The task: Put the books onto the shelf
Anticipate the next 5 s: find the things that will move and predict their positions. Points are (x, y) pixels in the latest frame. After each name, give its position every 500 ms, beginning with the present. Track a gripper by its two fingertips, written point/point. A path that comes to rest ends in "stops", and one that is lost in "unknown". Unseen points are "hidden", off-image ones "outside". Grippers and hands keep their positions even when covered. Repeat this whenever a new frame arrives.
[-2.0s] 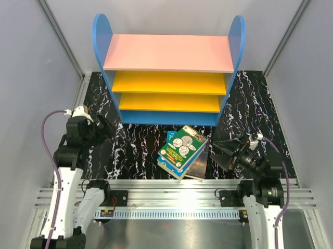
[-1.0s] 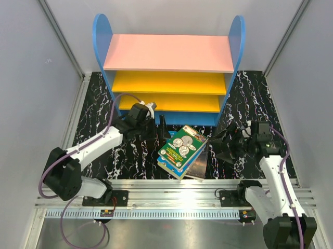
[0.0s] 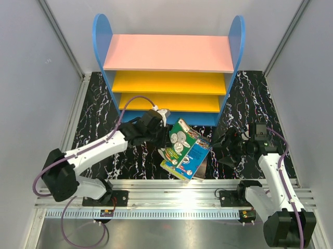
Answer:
dark green book with silver medals: (180, 143) (170, 131) (159, 120) (149, 108) (142, 100) (135, 92) (132, 89) (132, 89) (132, 89) (134, 81) (135, 74)
robot's left gripper: (168, 145)/(171, 145) (149, 150)/(153, 150) (142, 132)/(146, 132) (140, 110)/(143, 109) (123, 91)/(125, 89) (119, 91)/(124, 83) (111, 97)/(120, 85) (101, 108)/(102, 107) (136, 120)/(136, 120) (144, 99)/(144, 99) (141, 98)/(141, 98)
robot's right gripper: (210, 146)/(219, 160) (210, 149)/(219, 164) (209, 153)/(219, 167) (208, 156)/(218, 169) (207, 156)/(218, 168) (206, 154)/(218, 165) (205, 155)/(216, 167) (205, 154)/(216, 167) (205, 155)/(216, 167) (206, 157)/(218, 169) (207, 156)/(220, 168)

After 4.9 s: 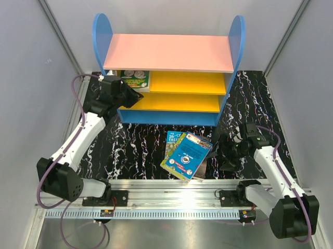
robot's left gripper: (142, 96)/(142, 96) (140, 130)/(145, 126) (163, 143)/(168, 141) (178, 149)/(183, 148) (186, 152)/(191, 152) (189, 154)/(194, 154) (189, 153)/(194, 153) (172, 136)/(188, 141) (191, 147)/(208, 163) (186, 156)/(200, 173) (184, 157)/(197, 174)
robot's right gripper: (207, 157)/(220, 168) (206, 155)/(219, 167) (201, 154)/(210, 168) (200, 149)/(207, 164) (201, 148)/(206, 163) (200, 149)/(202, 154) (202, 153)/(202, 153) (206, 149)/(206, 150) (208, 147)/(208, 147) stops

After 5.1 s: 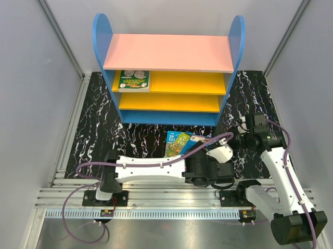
blue book with barcode: (195, 156) (193, 150) (192, 144) (187, 145) (175, 137) (173, 125) (178, 112) (174, 110) (169, 109) (157, 107) (144, 103)
robot's left gripper: (187, 156)/(202, 172) (148, 151)/(167, 157) (172, 159)/(186, 160) (178, 148)/(179, 148) (158, 143)/(160, 142) (168, 128)/(170, 127) (173, 116)/(174, 114) (168, 116)/(168, 114) (164, 116)/(164, 114) (121, 133)/(129, 126) (101, 150)/(106, 144)
robot's right gripper: (209, 149)/(210, 150) (208, 147)/(209, 147) (205, 134)/(205, 135) (205, 142)/(205, 142) (206, 128)/(205, 142) (196, 129)/(201, 142) (187, 120)/(193, 131) (187, 111)/(186, 121) (179, 120)/(179, 122) (162, 117)/(163, 120) (152, 110)/(153, 112)

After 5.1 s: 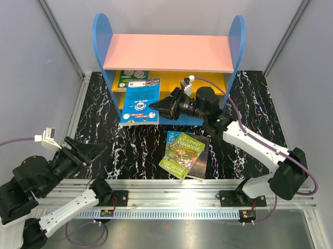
blue book with barcode: (140, 102) (136, 97) (132, 93) (130, 89) (133, 83) (135, 76) (135, 71) (134, 68) stops
robot's left gripper: (101, 150)/(106, 145) (104, 150)/(110, 144) (107, 148)/(113, 143) (122, 133)/(132, 130) (125, 112)/(137, 108) (131, 103)/(142, 100) (134, 99)/(145, 94) (127, 95)/(138, 90) (115, 97)/(129, 89) (120, 122)/(136, 115) (155, 156)/(168, 154)
robot's right gripper: (150, 106)/(151, 109) (148, 104)/(148, 106) (135, 97)/(136, 99) (141, 95)/(142, 98) (141, 88)/(141, 91) (140, 77)/(142, 86) (138, 73)/(140, 86) (151, 99)/(155, 112) (157, 115)/(164, 126) (173, 132)/(184, 142) (187, 159)/(201, 170)

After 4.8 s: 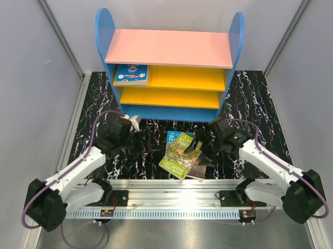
lime green 65-Storey Treehouse book: (182, 156) (183, 156) (185, 156) (186, 155) (186, 153) (188, 155) (183, 155) (177, 149) (175, 146) (177, 148) (163, 129)
robot's left gripper: (146, 151)/(160, 148) (166, 164)/(177, 162) (173, 165)/(182, 162) (180, 165)/(182, 165) (166, 158)/(169, 160) (177, 170)/(180, 173) (180, 169)/(183, 172) (144, 144)/(166, 150) (167, 156)/(187, 169) (170, 163)/(173, 165) (151, 156)/(155, 158)
robot's right gripper: (185, 152)/(198, 163) (188, 162)/(201, 173) (191, 168)/(195, 171) (192, 172)/(194, 174) (189, 147)/(199, 156) (185, 148)/(195, 156) (187, 151)/(190, 154) (178, 137)/(181, 140) (177, 135)/(181, 138) (180, 138)/(184, 141) (175, 116)/(188, 131)

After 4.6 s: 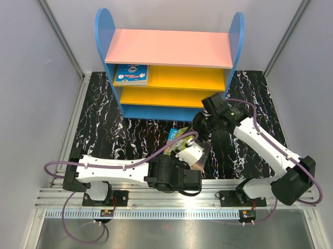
lime green 65-Storey Treehouse book: (177, 149) (158, 122) (142, 101) (147, 96) (152, 90) (156, 95) (141, 86) (130, 75) (129, 72) stops
robot's left gripper: (169, 162)/(173, 165) (138, 146)/(142, 147) (143, 117)/(145, 116) (148, 109)/(148, 108) (151, 109)/(151, 107) (153, 112)/(154, 110) (135, 96)/(136, 94) (129, 86)/(129, 82) (131, 92)/(132, 77) (124, 95)/(126, 87) (125, 95)/(125, 95)
robot's right gripper: (181, 138)/(184, 142) (183, 106)/(196, 121) (194, 133)/(207, 148) (200, 139)/(213, 153) (200, 140)/(212, 154) (197, 138)/(209, 153) (196, 139)/(209, 154) (192, 138)/(205, 152) (191, 138)/(204, 152) (191, 139)/(204, 153) (192, 142)/(205, 155)

